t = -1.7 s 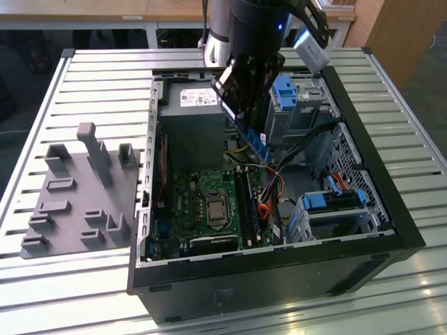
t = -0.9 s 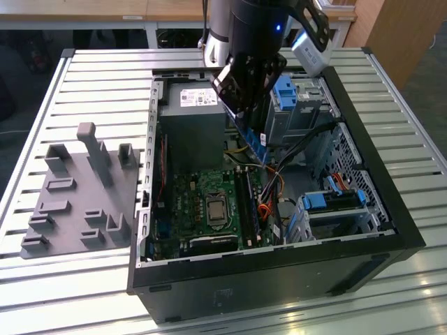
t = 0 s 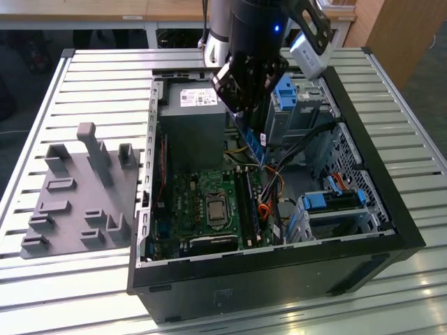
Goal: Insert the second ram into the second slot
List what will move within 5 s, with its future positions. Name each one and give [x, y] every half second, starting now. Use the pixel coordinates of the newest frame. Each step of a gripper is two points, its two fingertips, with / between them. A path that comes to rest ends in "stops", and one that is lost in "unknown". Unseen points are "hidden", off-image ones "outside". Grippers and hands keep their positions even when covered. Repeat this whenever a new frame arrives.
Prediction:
blue RAM stick: [244, 128] [244, 128] [244, 128] [244, 128] [244, 128] [244, 129] [245, 129] [245, 131] [245, 133] [245, 136] [245, 138]
robot gripper: [242, 126]/[246, 125] [242, 126]/[246, 125] [243, 126]/[246, 125] [243, 126]/[247, 125] [243, 126]/[247, 125] [243, 127]/[247, 126] [243, 127]/[247, 127] [244, 129]/[248, 128] [244, 131]/[248, 131] [243, 134]/[248, 133] [243, 136]/[248, 136]

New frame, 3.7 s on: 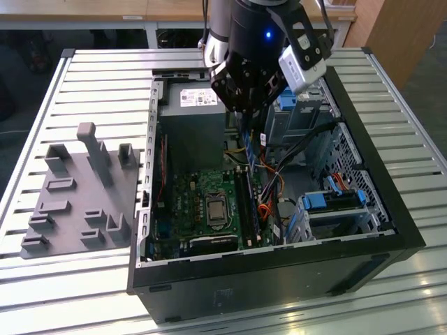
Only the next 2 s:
blue RAM stick: [245, 132] [245, 134] [245, 137] [245, 139] [245, 142]
robot gripper: [244, 130]/[248, 129] [244, 132]/[248, 132] [243, 135]/[248, 134] [243, 137]/[247, 137] [243, 140]/[247, 139]

